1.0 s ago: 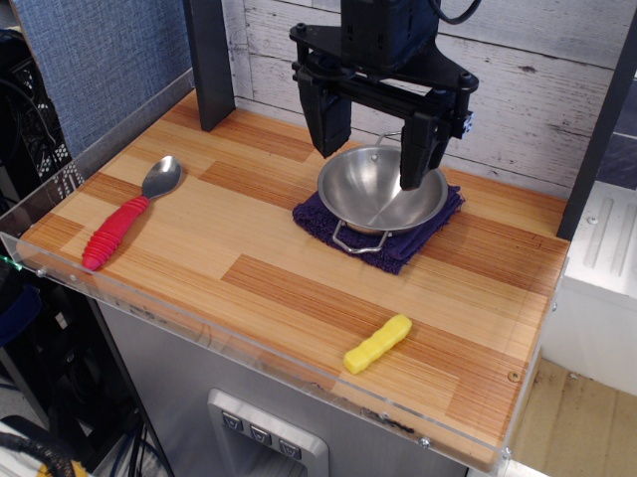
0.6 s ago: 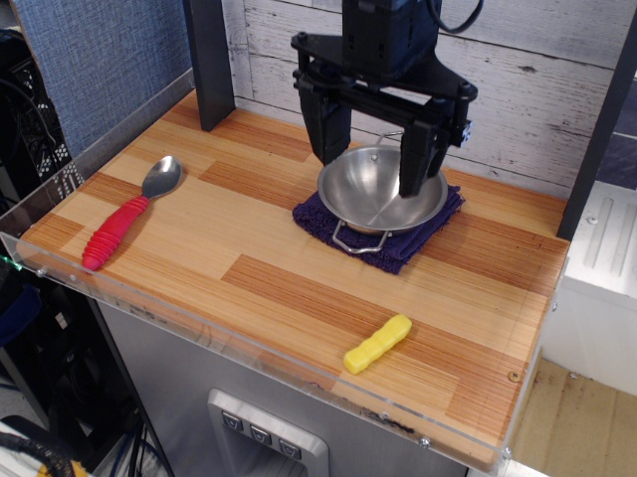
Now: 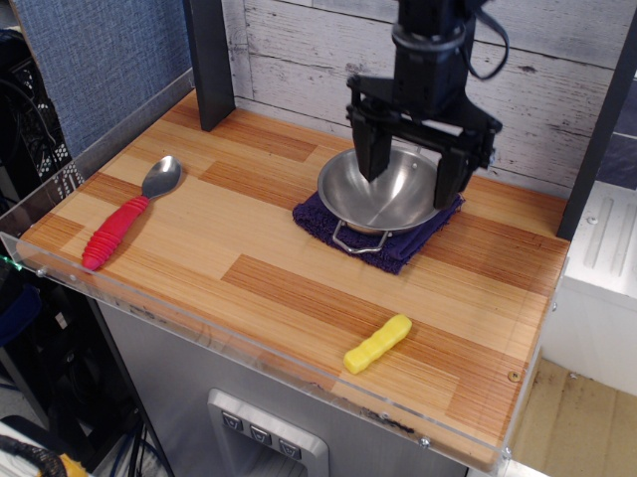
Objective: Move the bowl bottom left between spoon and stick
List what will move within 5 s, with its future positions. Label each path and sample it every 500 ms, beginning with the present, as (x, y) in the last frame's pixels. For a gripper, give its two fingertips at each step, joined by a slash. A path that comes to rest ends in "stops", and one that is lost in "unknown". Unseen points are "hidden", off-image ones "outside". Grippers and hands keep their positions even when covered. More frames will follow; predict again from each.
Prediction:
steel bowl with handles: (382, 192) (382, 192) (374, 191) (369, 189) (257, 128) (103, 224) (127, 242) (205, 228) (226, 221) (194, 212) (212, 228)
black robot gripper: (371, 178)/(442, 206) (391, 213)/(457, 244) (400, 224)/(431, 241) (407, 199)/(425, 207) (302, 111)/(316, 117) (148, 219)/(160, 226) (160, 242)/(173, 249) (237, 230)/(249, 237) (262, 236)/(274, 243) (230, 230)/(243, 237) (239, 242)/(266, 253)

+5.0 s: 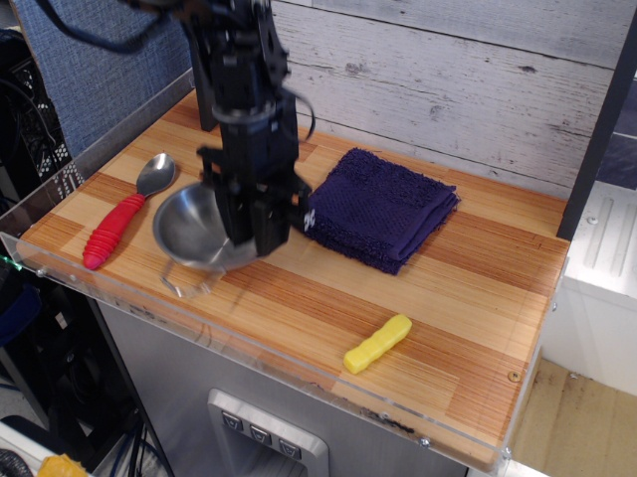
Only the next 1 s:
black robot gripper: (239, 242)/(266, 253) (190, 145)/(260, 166) (127, 55)/(226, 83)

